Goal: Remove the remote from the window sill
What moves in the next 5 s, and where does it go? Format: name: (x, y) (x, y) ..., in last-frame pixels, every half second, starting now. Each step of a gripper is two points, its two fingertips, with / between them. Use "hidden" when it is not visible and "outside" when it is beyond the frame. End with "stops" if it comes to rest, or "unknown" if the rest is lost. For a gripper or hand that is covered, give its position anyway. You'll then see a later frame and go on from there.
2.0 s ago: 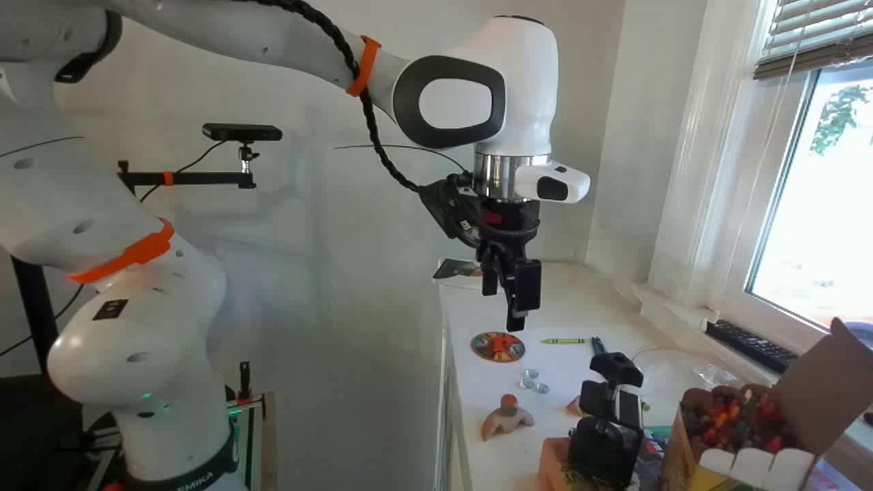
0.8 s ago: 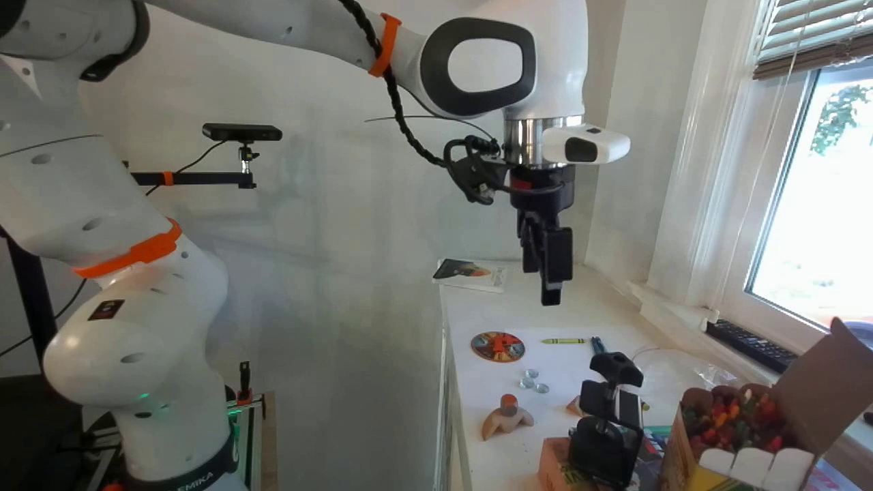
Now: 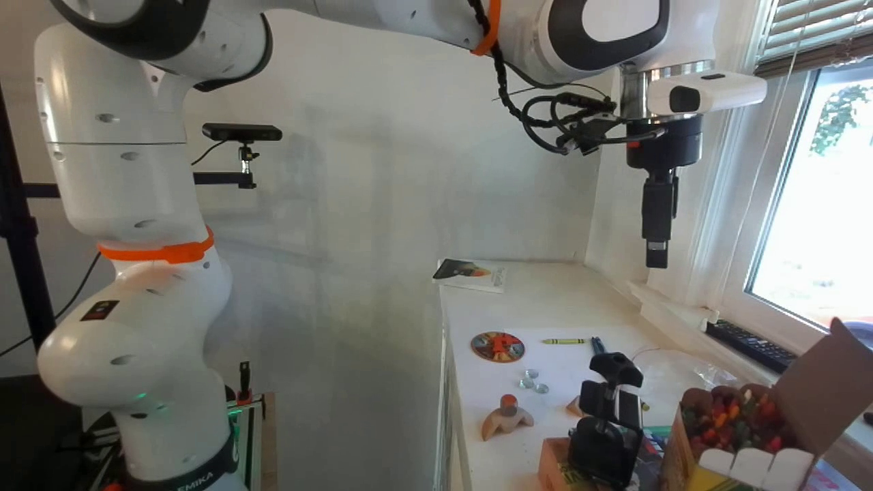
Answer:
gripper: (658, 268)/(661, 243) (676, 279)/(693, 255) (678, 278)/(695, 254) (713, 288)/(734, 266) (725, 307)/(757, 286) (725, 326)/(757, 306) (724, 325)/(757, 305) (728, 336)/(759, 315) (732, 344)/(763, 323) (728, 352)/(760, 332) (730, 359)/(753, 346)

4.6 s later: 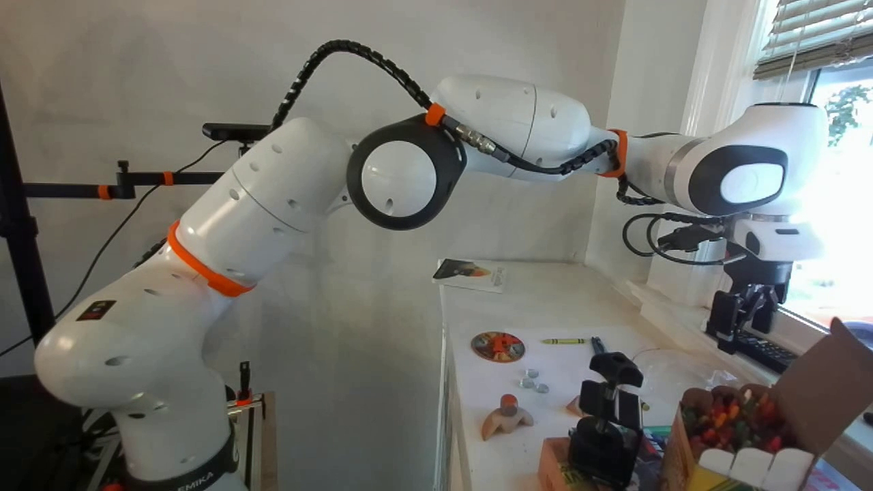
black remote control: (752, 346) (753, 345) (755, 344) (780, 357) (808, 373) (823, 378) (783, 336) (754, 292) (749, 284) (682, 276) (617, 276)
gripper: (728, 353)/(759, 333) (730, 359)/(750, 349) (735, 356)/(754, 346) (749, 342)/(772, 333) (748, 342)/(769, 332) (849, 411)/(871, 397) (790, 359)/(805, 344) (741, 309)/(740, 295) (739, 301)/(734, 287) (683, 292)/(672, 282) (616, 282)/(601, 276)

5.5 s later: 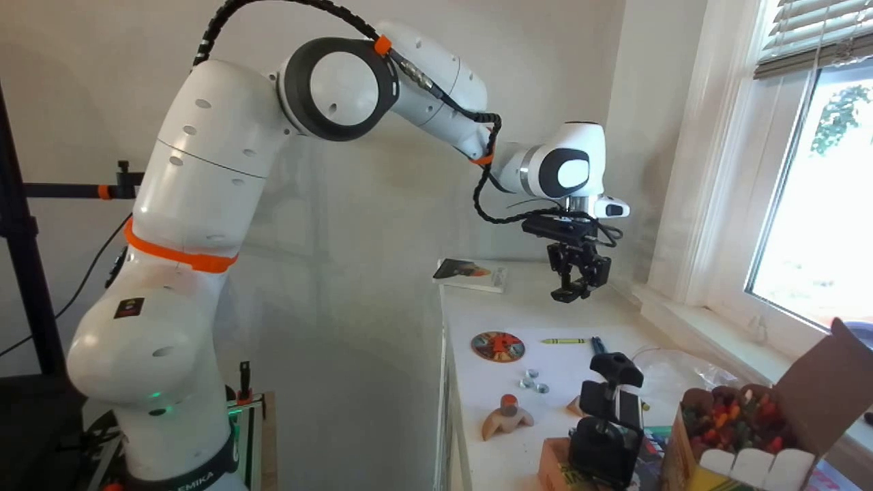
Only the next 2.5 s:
black remote control: (573, 289) (568, 291) (561, 304) stops
gripper: (586, 299)/(567, 292) (579, 301)/(561, 294) (569, 314)/(550, 306) (571, 313)/(548, 305) (574, 301)/(540, 288) (561, 270)/(531, 258)

